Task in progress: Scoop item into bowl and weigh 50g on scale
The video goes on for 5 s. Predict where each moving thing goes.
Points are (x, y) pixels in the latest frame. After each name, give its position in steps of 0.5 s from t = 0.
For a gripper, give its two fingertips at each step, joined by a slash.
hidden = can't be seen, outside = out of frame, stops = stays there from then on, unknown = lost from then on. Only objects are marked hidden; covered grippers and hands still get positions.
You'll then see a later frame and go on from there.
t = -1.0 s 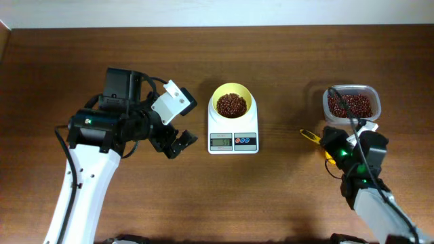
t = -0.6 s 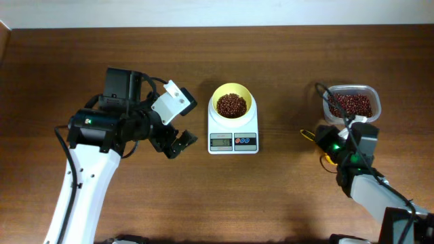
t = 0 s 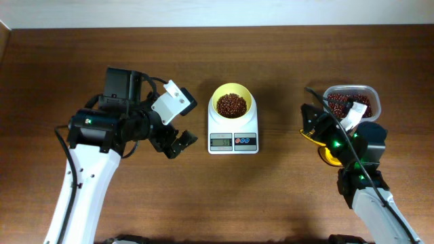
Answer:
robot's left gripper: (175, 111)/(196, 139) (175, 111)/(196, 139) (175, 111)/(196, 139) (175, 111)/(196, 139) (175, 111)/(196, 139) (175, 111)/(196, 139) (175, 111)/(196, 139) (175, 111)/(196, 139) (175, 111)/(196, 139) (177, 107)/(198, 135) (144, 100)/(181, 121)
robot's right gripper: (303, 105)/(318, 112) (295, 110)/(312, 116) (289, 122)/(311, 118) (292, 145)/(319, 136) (299, 157)/(333, 148) (308, 151)/(342, 148) (311, 150)/(347, 147) stops

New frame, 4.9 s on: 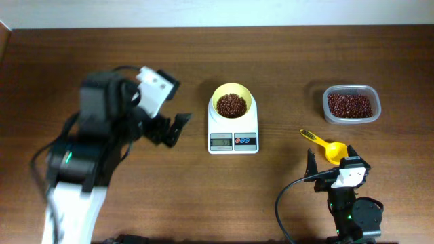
robot's left gripper: (156, 92)/(189, 115) (103, 165)/(149, 176) (106, 175)/(149, 180) (125, 148)/(163, 152) (136, 148)/(171, 155) (137, 146)/(173, 155) (128, 147)/(165, 152) stops

